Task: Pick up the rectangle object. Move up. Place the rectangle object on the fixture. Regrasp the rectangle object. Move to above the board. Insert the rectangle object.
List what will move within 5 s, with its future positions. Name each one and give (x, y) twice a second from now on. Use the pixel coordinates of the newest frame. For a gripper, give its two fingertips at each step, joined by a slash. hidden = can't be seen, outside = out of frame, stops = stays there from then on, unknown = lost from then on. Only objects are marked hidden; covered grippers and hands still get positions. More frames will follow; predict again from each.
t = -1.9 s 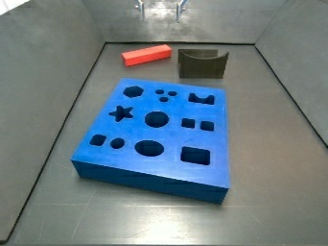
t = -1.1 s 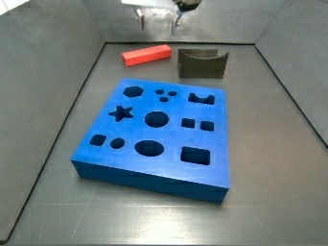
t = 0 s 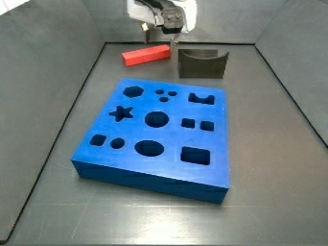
red rectangular block: (147, 55) (147, 55) (147, 55) (147, 55) (148, 56) (147, 57) (146, 52) (146, 44) (146, 35) (146, 25) (145, 11)
gripper: (172, 51)/(150, 44) (171, 55)/(149, 49) (170, 56)/(149, 49) (169, 57)/(149, 49) (163, 56)/(154, 53) (162, 56)/(152, 52) (159, 53)/(150, 49) (160, 42)/(150, 40) (161, 34)/(151, 32) (161, 23)/(151, 21) (161, 10)/(151, 9)

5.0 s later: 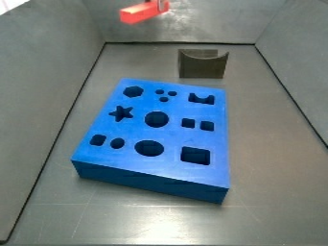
red rectangular block: (145, 11) (147, 1) (165, 14) (182, 22) (200, 19) (210, 2) (209, 0) (208, 4) (205, 21) (205, 39) (206, 50)
gripper: (161, 10)/(151, 9) outside (177, 11)/(163, 11) (191, 18)/(178, 19) (205, 19)/(190, 20) (213, 3)/(198, 4) (212, 3)/(197, 3) (212, 6)/(197, 6) (209, 31)/(195, 31) (208, 51)/(195, 51) (217, 56)/(189, 56)

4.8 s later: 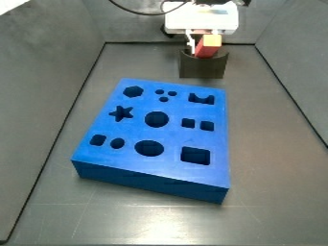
gripper: (209, 57)/(197, 57) (220, 46)/(191, 46) (224, 26)/(193, 26) (232, 9)/(198, 7) outside outside outside outside outside outside (229, 16)/(194, 17)

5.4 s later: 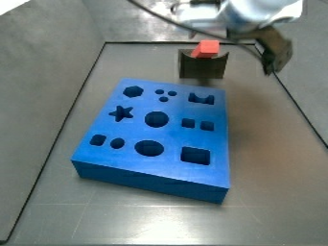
red rectangular block: (204, 53) (204, 53) hidden (207, 19) (210, 0) (214, 0) hidden hidden (163, 1) (173, 4) (182, 6)
gripper: (226, 36)/(193, 39) (222, 57)/(191, 59) (214, 49)/(200, 50) (219, 26)/(202, 27) outside outside outside outside outside outside outside

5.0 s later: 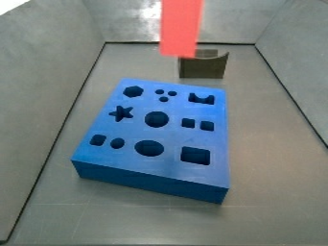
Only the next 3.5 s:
red rectangular block: (182, 6) (211, 33) (218, 68) (213, 81) (210, 94) (211, 102) (209, 114) (204, 135)
gripper: outside (240, 9)/(198, 6) (237, 69)/(198, 64) (231, 83)/(194, 77) (227, 96)/(191, 91) (228, 105)/(194, 101) (227, 116)/(194, 112) (219, 140)/(189, 136)

